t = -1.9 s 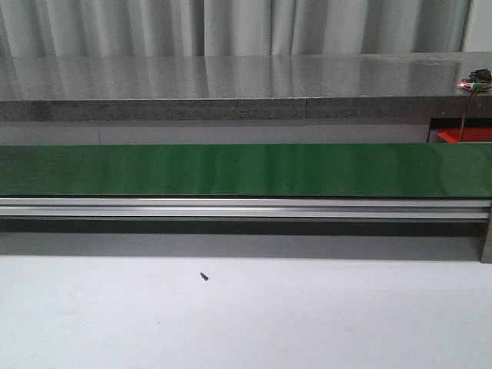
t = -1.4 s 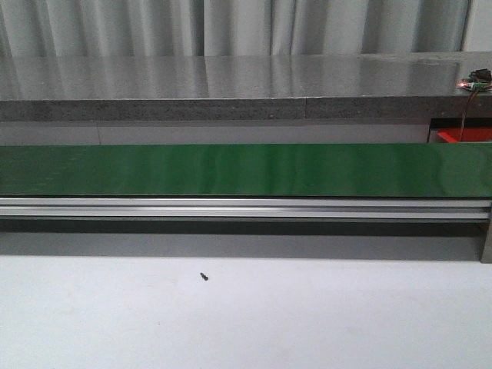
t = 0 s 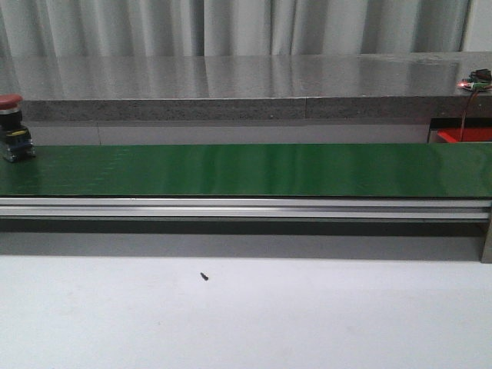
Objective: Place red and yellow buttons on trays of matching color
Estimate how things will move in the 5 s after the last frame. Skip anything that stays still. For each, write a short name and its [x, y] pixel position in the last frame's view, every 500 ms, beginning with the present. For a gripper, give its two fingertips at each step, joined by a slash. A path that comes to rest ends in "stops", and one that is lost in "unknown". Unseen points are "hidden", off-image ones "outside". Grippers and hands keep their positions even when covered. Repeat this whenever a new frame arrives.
red mushroom push button: [14, 128] [25, 128] [38, 128] [52, 128] [66, 128] [80, 128] [95, 128] [110, 128] [124, 128] [138, 128] [152, 128]

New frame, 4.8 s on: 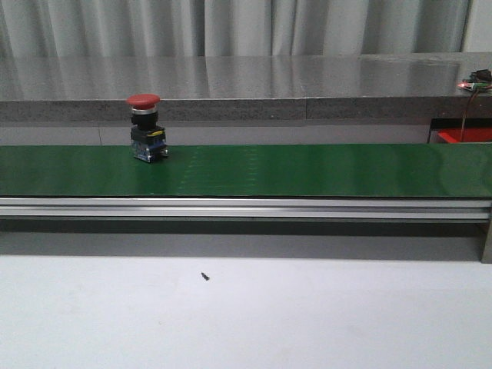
red mushroom push button: [147, 128] [161, 128] [175, 128] [189, 128] [202, 128] [216, 128] [230, 128] [245, 128] [259, 128] [273, 128] [286, 128]
red mushroom push button: hidden hidden [2, 149] [8, 146] [16, 143] [28, 143] [43, 143] [58, 143] [74, 143] [89, 143] [105, 143]
robot's right gripper: outside outside outside [215, 42]/[261, 44] [196, 89]/[238, 87] [202, 90]/[237, 88] [214, 94]/[251, 91] [235, 96]/[277, 88] [235, 94]/[278, 88] [267, 69]/[307, 66] [285, 117]/[324, 112]

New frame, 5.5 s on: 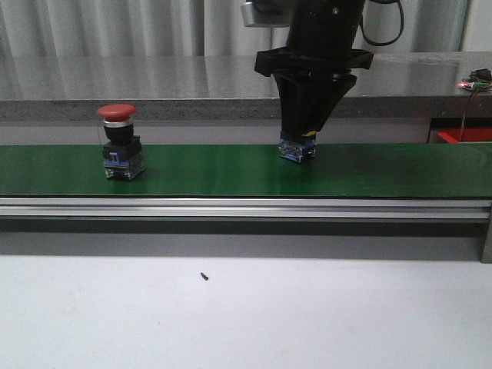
red mushroom push button: [298, 128] [330, 99] hidden hidden hidden hidden hidden hidden hidden hidden hidden
red mushroom push button: [121, 143] [135, 143] [151, 143] [168, 143] [186, 143] [203, 142] [221, 142] [239, 142] [251, 142] [262, 142] [278, 142]
robot's right gripper: [295, 131]/[317, 127] [324, 100]/[346, 99] [459, 42]/[487, 43] outside outside outside outside outside outside outside [463, 63]/outside

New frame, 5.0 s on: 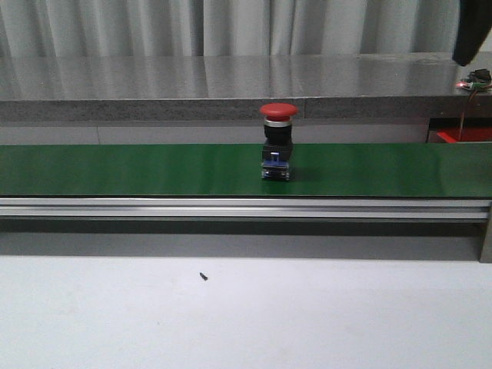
red mushroom push button: [278, 142] [295, 142] [308, 142] [322, 142] [342, 142] [364, 142] hidden hidden hidden hidden hidden
robot's right gripper: [463, 63]/outside [371, 64]/[421, 77] [349, 58]/[399, 76] [343, 67]/[392, 84] [335, 101]/[381, 116] [341, 147]/[376, 156] [365, 129]/[396, 134] outside outside outside outside

